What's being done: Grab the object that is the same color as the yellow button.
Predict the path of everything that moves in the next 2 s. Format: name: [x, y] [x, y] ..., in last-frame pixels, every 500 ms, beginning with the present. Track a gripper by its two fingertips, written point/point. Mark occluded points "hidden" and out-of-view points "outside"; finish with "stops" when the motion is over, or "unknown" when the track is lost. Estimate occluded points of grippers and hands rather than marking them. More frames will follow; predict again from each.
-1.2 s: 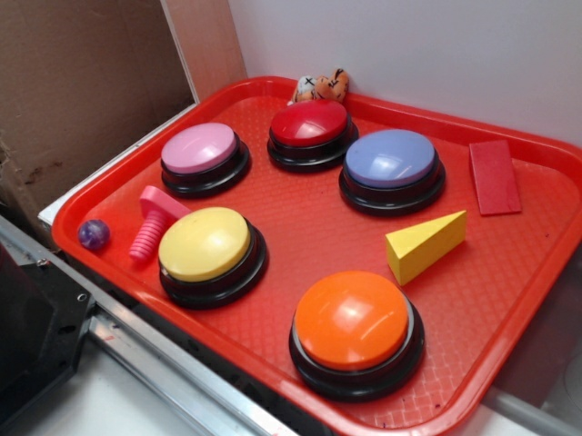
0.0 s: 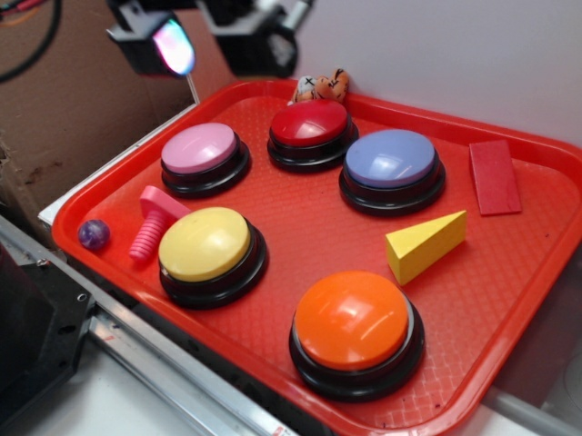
yellow triangular block: [424, 246] [424, 246] [424, 246] [407, 245] [373, 192]
robot's right gripper: [195, 86]/[275, 86] [314, 197]/[402, 198] [378, 255]/[462, 262] [400, 272]/[463, 279] [360, 217]/[414, 230]

